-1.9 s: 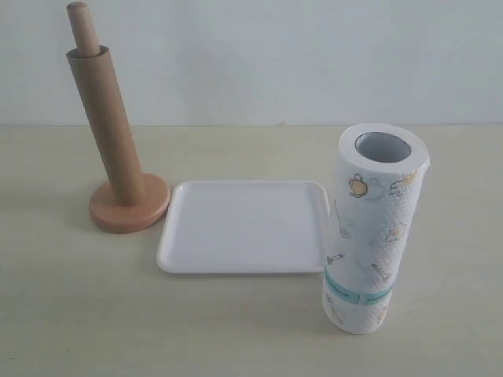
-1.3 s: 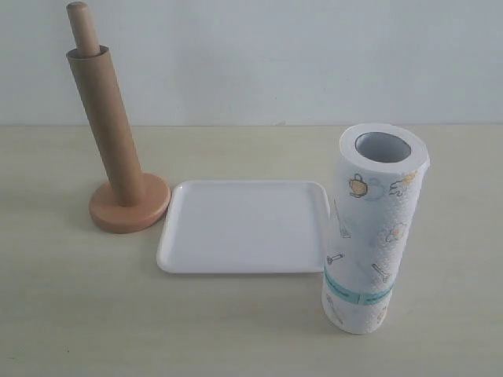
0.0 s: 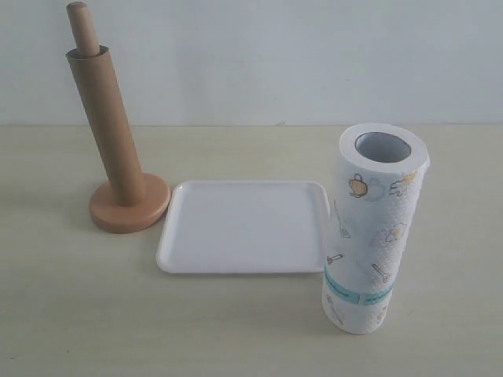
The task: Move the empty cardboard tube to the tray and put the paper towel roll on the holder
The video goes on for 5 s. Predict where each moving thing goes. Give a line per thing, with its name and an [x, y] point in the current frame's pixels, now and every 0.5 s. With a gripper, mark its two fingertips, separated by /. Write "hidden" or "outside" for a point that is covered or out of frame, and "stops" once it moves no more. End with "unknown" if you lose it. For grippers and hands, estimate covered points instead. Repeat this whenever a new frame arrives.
brown cardboard tube: [108, 127] [108, 127] [108, 127] [108, 127] [108, 127] [108, 127] [108, 122] [90, 65] [74, 7] [82, 3] [162, 20]
left gripper: outside outside outside outside [129, 132]/[71, 125] [138, 133]/[89, 125] [135, 127]/[98, 121] [110, 62]/[77, 55] outside outside [263, 24]/[237, 12]

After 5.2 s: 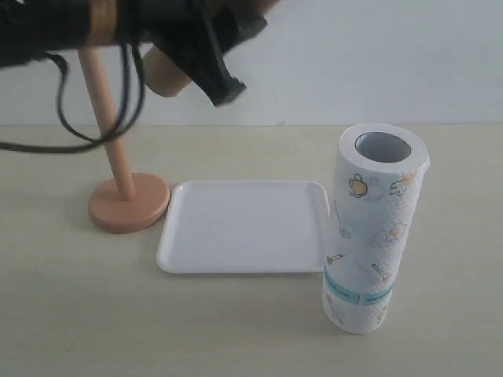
brown cardboard tube: [214, 33] [284, 119] [275, 170] [271, 205] [270, 214] [270, 221] [270, 220] [269, 204] [269, 183] [269, 187] [269, 197]
left gripper: [263, 24]/[237, 12] [291, 140]/[279, 111] [287, 186]/[278, 158] [283, 218]/[276, 190] [281, 227]/[276, 199] [279, 235]/[274, 204] [278, 240]/[270, 193] [277, 246]/[266, 183] [272, 247]/[260, 173] [267, 222]/[252, 151] [266, 190]/[248, 123]

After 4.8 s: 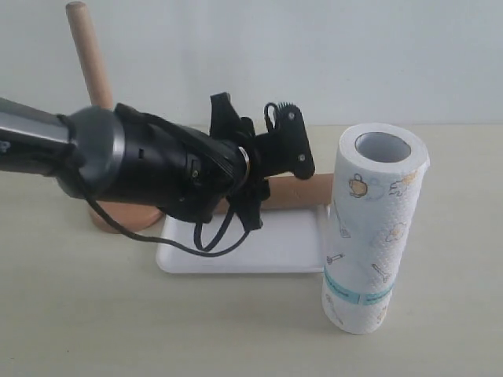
brown cardboard tube: [269, 194] [269, 201] [269, 211] [269, 223] [269, 219] [269, 212] [269, 215] [269, 223] [269, 220] stops

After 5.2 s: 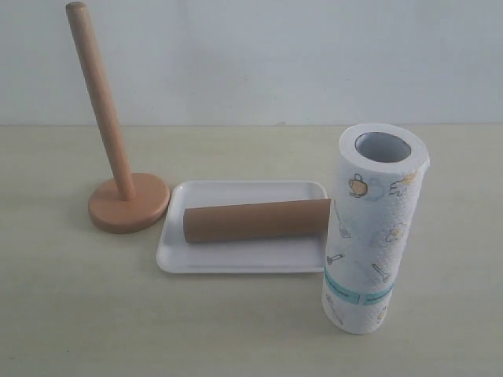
right gripper: outside outside outside outside outside outside outside [437, 240]/[497, 215] [397, 260]/[461, 230] [363, 262]/[417, 235] [348, 243]/[398, 218]

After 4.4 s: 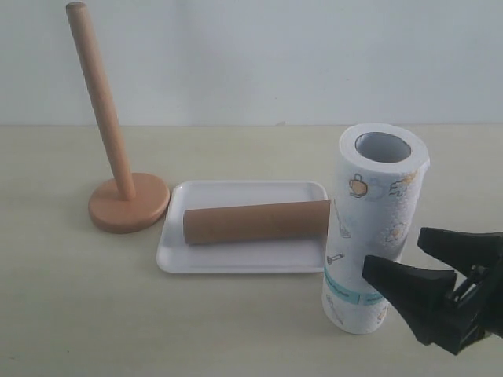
white printed paper towel roll: [371, 228] [369, 224] [368, 221] [368, 218] [371, 53] [201, 24] hidden hidden [83, 12] [80, 24] [91, 53]
right gripper: [365, 266]/[420, 238] [351, 247]/[402, 222] [337, 228]/[383, 205] [328, 209]/[371, 190] [351, 0]/[401, 0] outside outside outside outside outside [38, 9]/[82, 0]

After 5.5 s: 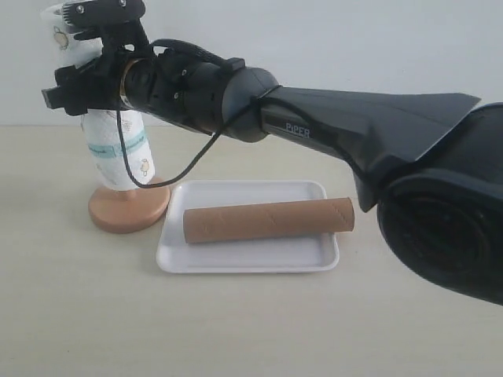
white printed paper towel roll: [103, 99] [108, 126] stops
right gripper: [58, 75]/[98, 58] [35, 41]/[99, 19] outside outside [263, 255]/[340, 169] [259, 263]/[343, 173] [253, 260]/[335, 173] [263, 291]/[332, 221] [318, 373]/[379, 286] [389, 254]/[440, 251] outside

